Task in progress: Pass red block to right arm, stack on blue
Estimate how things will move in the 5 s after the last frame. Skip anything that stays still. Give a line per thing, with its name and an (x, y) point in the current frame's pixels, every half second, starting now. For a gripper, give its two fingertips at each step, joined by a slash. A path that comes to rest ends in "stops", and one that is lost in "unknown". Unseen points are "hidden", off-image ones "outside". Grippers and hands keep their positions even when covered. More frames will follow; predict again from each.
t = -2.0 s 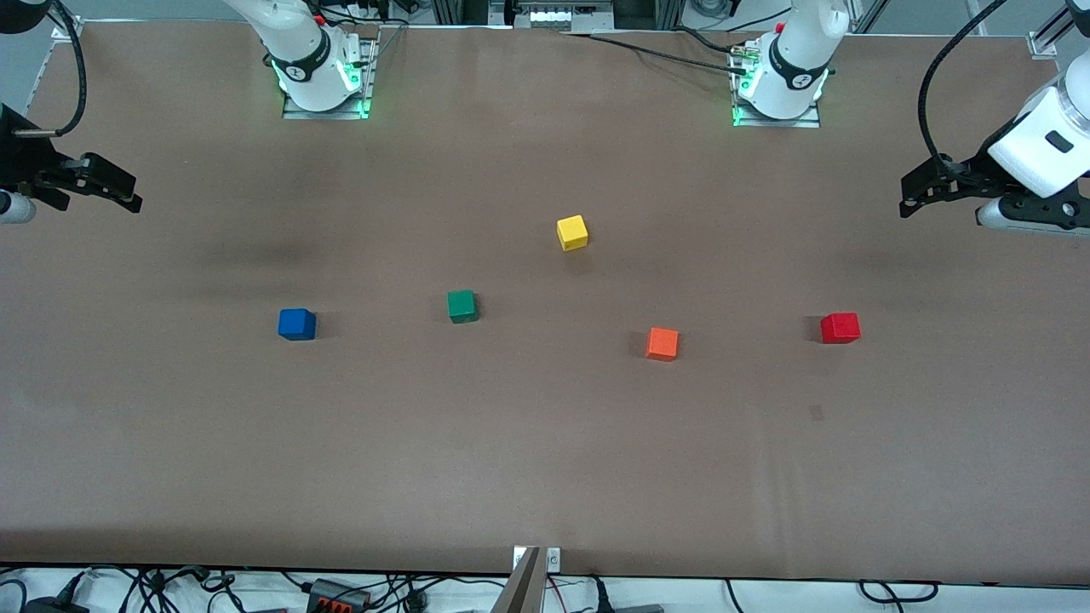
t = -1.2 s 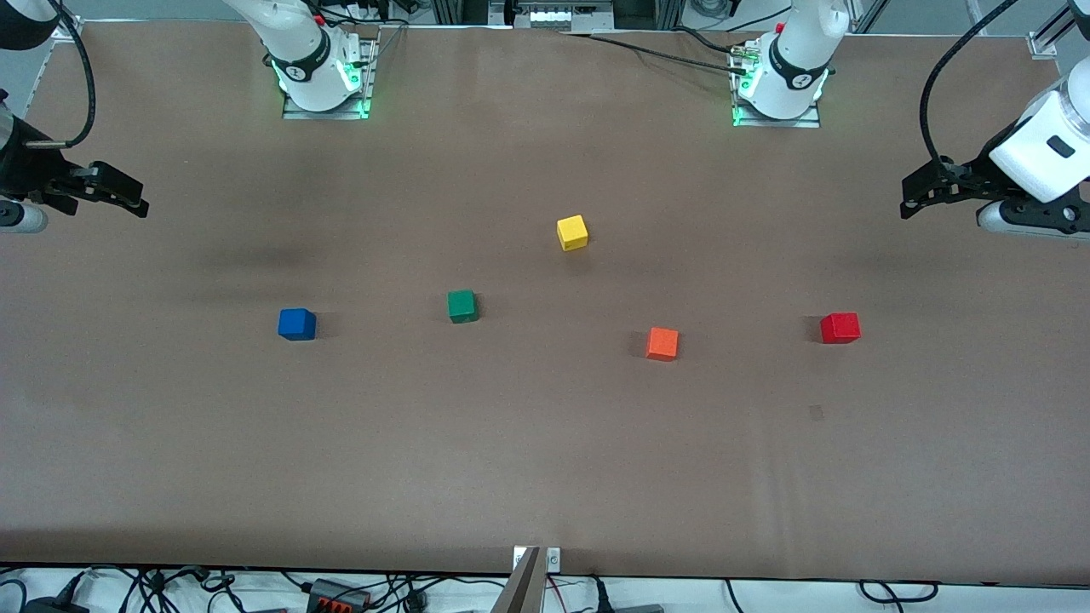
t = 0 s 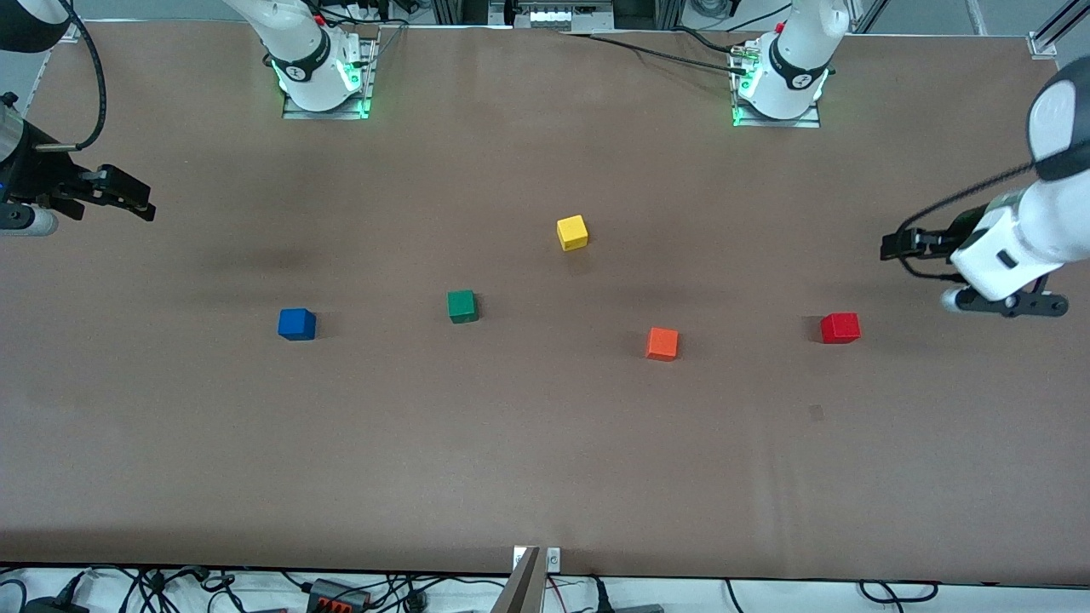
red block: (840, 327) (840, 327) (840, 327) (840, 328) (840, 331) (847, 321) (816, 300) (739, 299) (645, 288) (550, 274) (511, 268)
robot's left gripper: (883, 256)/(942, 260) (855, 318)/(905, 318) (823, 332)/(868, 332) (812, 327)/(855, 327) (819, 330)/(845, 330) (831, 318)/(860, 322) (814, 280)/(840, 297) (732, 283)/(743, 312) (641, 274)/(644, 311) (542, 263)/(547, 299) (482, 245)/(490, 280)
robot's right gripper: (84, 215)/(149, 216) (81, 226)/(147, 227) (89, 226)/(154, 227) (136, 234)/(197, 230) (193, 233)/(250, 224) (298, 239)/(341, 224) (371, 257)/(395, 247) (403, 273)/(415, 265) (429, 275)/(430, 266) (440, 272)/(433, 265) (461, 266)/(448, 262)

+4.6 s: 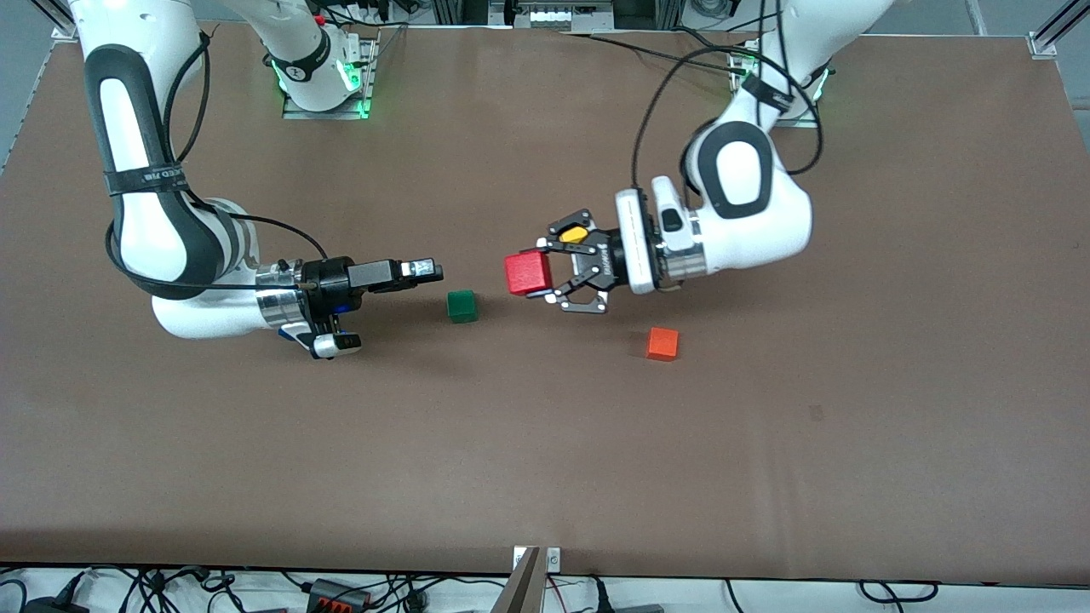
red block: (526, 271) (505, 267) (491, 264) (492, 264) (492, 266) (492, 268) (492, 270) (469, 277) (402, 291) (324, 299) (287, 303)
robot's left gripper: (521, 258)/(527, 295) (483, 248)/(491, 283) (485, 252)/(493, 287) (486, 253)/(493, 288) (486, 254)/(494, 289) (486, 255)/(495, 291) (493, 246)/(507, 303) (522, 264)/(538, 324) (617, 267)/(616, 326) (651, 263)/(645, 318) (691, 264)/(696, 315)
robot's right gripper: (443, 271)/(436, 265) (466, 265)/(453, 262) (486, 255)/(477, 249) (494, 264)/(486, 258) (507, 261)/(500, 256) (509, 261)/(504, 257) (508, 263)/(503, 259) (483, 273)/(484, 265) (401, 289)/(418, 277) (303, 296)/(329, 285) (266, 297)/(294, 292)

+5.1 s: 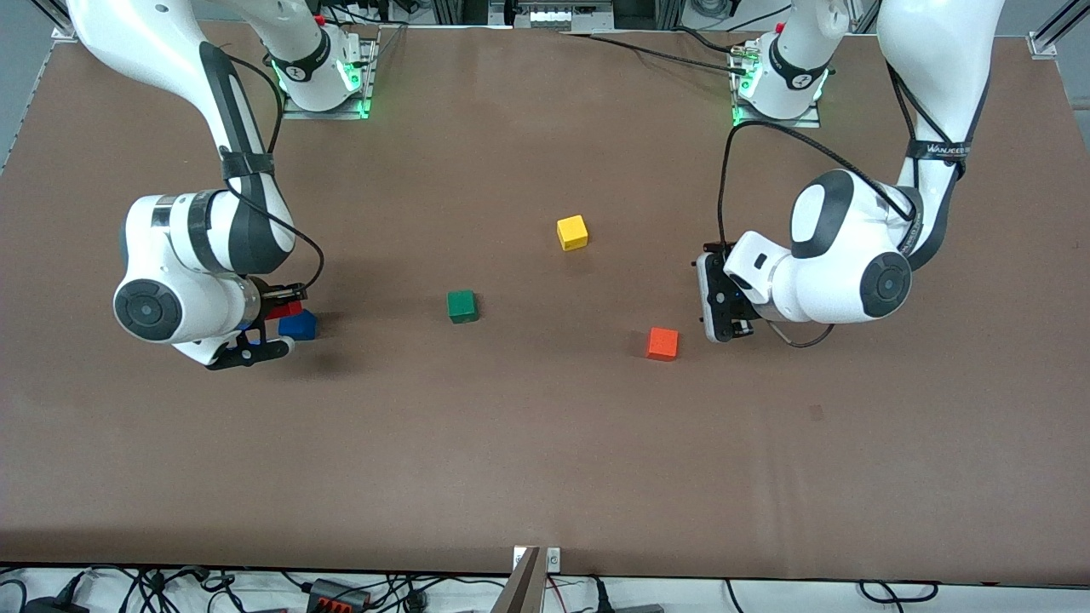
robot's left gripper: (695, 266)/(702, 316) (738, 276)/(765, 319) (775, 267)/(830, 284) (848, 277)/(917, 283) (904, 250)/(976, 255) (896, 232)/(966, 237) (898, 226)/(969, 231) stops
robot's right gripper: (266, 299)/(295, 294) (266, 310)/(294, 307) (260, 317)/(288, 316) (276, 315)/(303, 315) (278, 314)/(305, 315) (275, 314)/(302, 315) (274, 313)/(301, 314) (260, 310)/(307, 314) (213, 301)/(266, 307) (122, 289)/(186, 294) (69, 276)/(135, 284)

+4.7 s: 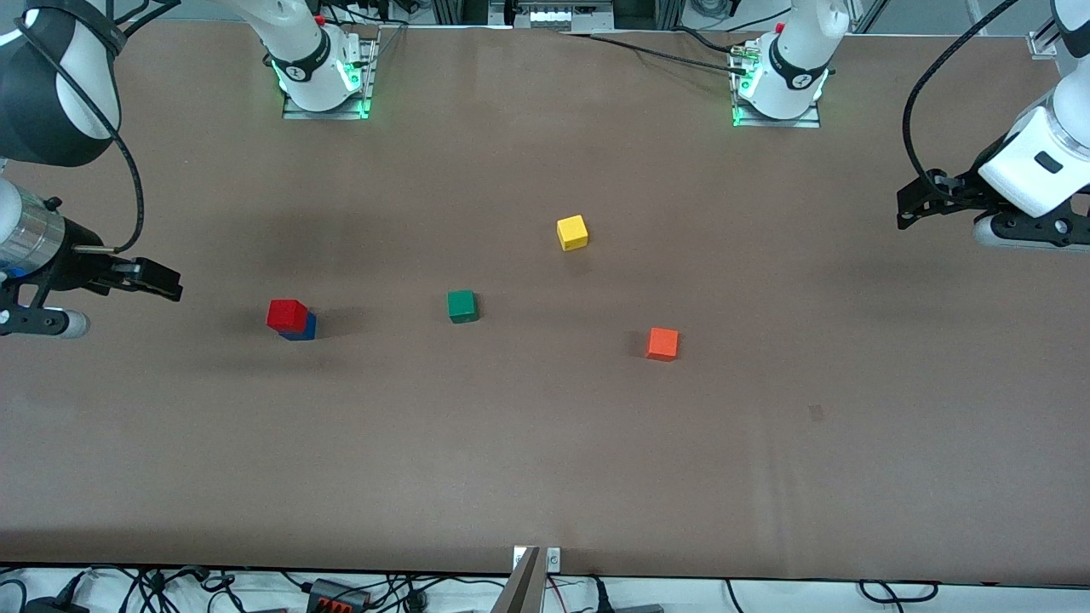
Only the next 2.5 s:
robot's right gripper: (109, 288)/(174, 293) (43, 261)/(108, 268) (48, 252)/(115, 255) (53, 224)/(120, 227) (57, 221)/(124, 224) (63, 224)/(130, 226)

